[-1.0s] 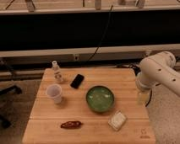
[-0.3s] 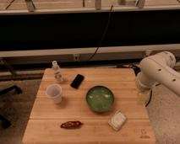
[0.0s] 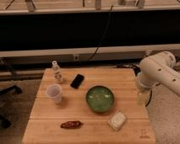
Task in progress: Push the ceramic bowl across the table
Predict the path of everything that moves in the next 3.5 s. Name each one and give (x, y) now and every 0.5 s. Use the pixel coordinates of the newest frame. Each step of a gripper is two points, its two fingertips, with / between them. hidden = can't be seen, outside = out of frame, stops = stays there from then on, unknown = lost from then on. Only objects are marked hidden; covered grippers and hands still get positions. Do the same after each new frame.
green ceramic bowl: (100, 99) (100, 99) (100, 99) (100, 99) (100, 99) (99, 97) (99, 89) (96, 85)
robot's right gripper: (139, 103)/(134, 83) (139, 103)/(134, 83) (133, 108)/(127, 88) (127, 111)/(121, 92) (117, 112)/(112, 94) (110, 105)/(107, 97) (103, 99)/(103, 98) (99, 95)/(99, 94)

